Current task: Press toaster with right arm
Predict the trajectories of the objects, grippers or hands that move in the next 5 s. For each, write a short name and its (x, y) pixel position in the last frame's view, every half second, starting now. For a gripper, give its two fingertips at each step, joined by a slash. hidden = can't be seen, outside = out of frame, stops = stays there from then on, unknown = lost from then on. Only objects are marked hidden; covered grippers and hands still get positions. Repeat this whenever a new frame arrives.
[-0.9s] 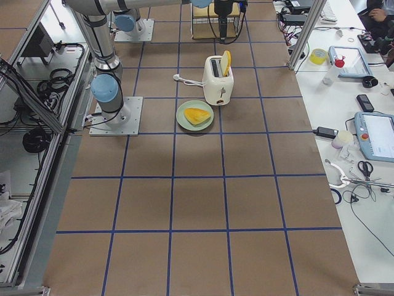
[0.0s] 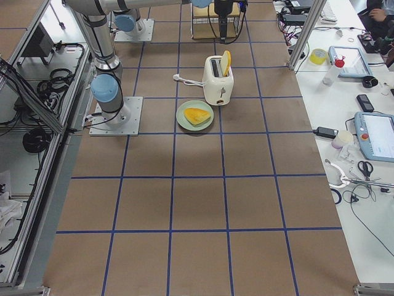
robot's right gripper: (222, 32)/(222, 43) (222, 32)/(222, 43) (222, 32)/(223, 43) (223, 33)/(224, 43) (226, 42)/(225, 45) (231, 53)/(231, 53) (233, 72)/(233, 72) (232, 84)/(232, 84) (228, 87)/(228, 87) (224, 89)/(224, 89) (224, 90)/(224, 90)

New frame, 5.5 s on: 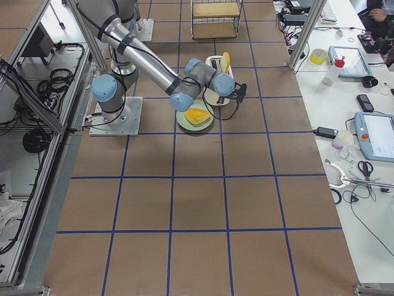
robot's right gripper: (224, 91)/(224, 91) (224, 93)/(224, 93) (225, 95)/(225, 95) (224, 96)/(224, 96) (224, 97)/(224, 97) (225, 96)/(225, 96) (227, 92)/(227, 92) (229, 85)/(229, 85) (229, 67)/(229, 67) (222, 47)/(222, 47) (217, 45)/(217, 45)

